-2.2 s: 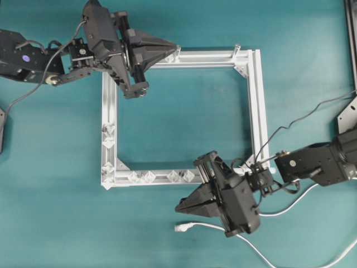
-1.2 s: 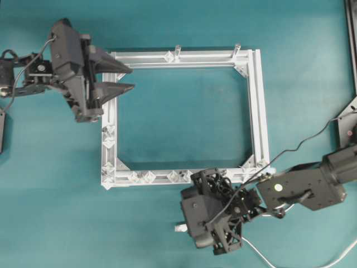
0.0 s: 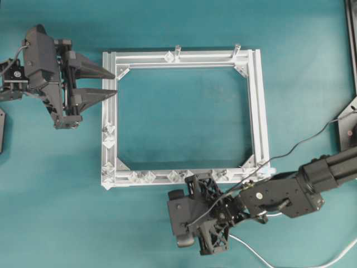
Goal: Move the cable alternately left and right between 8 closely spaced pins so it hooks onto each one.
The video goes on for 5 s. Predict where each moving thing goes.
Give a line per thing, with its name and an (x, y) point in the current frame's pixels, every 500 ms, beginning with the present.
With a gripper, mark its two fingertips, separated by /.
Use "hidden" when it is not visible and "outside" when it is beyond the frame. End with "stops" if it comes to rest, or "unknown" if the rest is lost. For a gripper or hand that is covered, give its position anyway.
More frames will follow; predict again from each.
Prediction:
white cable: (287, 222) (288, 223) (289, 224) (293, 223) (296, 222) (297, 221) (298, 220) (298, 218) (297, 215) (295, 211) (292, 204)
robot's left gripper: (118, 70)/(121, 94) (117, 73)/(120, 98) (102, 76)/(105, 101) (45, 75)/(47, 102) (28, 81)/(29, 108) stops
robot's right gripper: (180, 234)/(179, 219) (181, 232)/(180, 222) (194, 237)/(193, 229) (208, 229)/(208, 220) (221, 208)/(224, 200) (232, 197)/(237, 190) (235, 186)/(241, 182) (237, 177)/(244, 174) (236, 173)/(243, 170) (235, 155)/(242, 153) (227, 134)/(234, 132)

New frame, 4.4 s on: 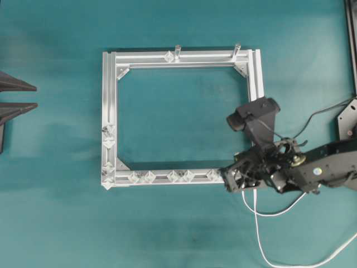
white cable: (296, 212) (293, 205) (287, 201) (286, 201) (287, 204) (287, 204) (287, 204) (286, 203) (282, 201) (279, 199) (278, 198)
robot's right gripper: (235, 160)/(242, 157) (230, 136)/(237, 134) (206, 131)/(213, 129) (192, 141)/(199, 138) (188, 167)/(195, 165) (192, 176)/(199, 173) (193, 175)/(200, 173) (196, 194)/(204, 191) (187, 210)/(194, 208) (162, 206)/(169, 203) (155, 196)/(163, 193)

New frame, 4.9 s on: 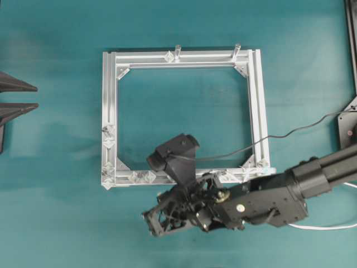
white cable: (278, 198) (277, 198) (275, 197) (273, 196) (270, 194) (266, 192) (261, 190) (257, 190) (259, 192) stops
robot's right gripper: (156, 201)/(163, 198) (154, 180)/(162, 177) (155, 173)/(162, 171) (154, 167)/(161, 166) (153, 160)/(160, 158) (152, 133)/(159, 132) (139, 132)/(145, 130) (118, 132)/(125, 130) (118, 154)/(125, 152) (113, 165)/(120, 163) (112, 169)/(119, 167)

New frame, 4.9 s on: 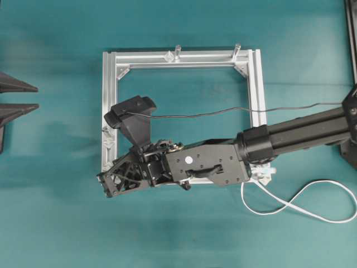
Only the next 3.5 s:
white cable: (258, 193) (258, 193) (251, 193) (244, 192) (234, 191) (229, 190) (227, 189) (225, 188)
robot's right gripper: (113, 169)/(120, 167) (113, 170)/(120, 168) (106, 187)/(113, 184) (94, 197)/(101, 193) (70, 196)/(77, 192) (65, 175)/(72, 171) (66, 161)/(73, 158) (65, 154)/(72, 150)

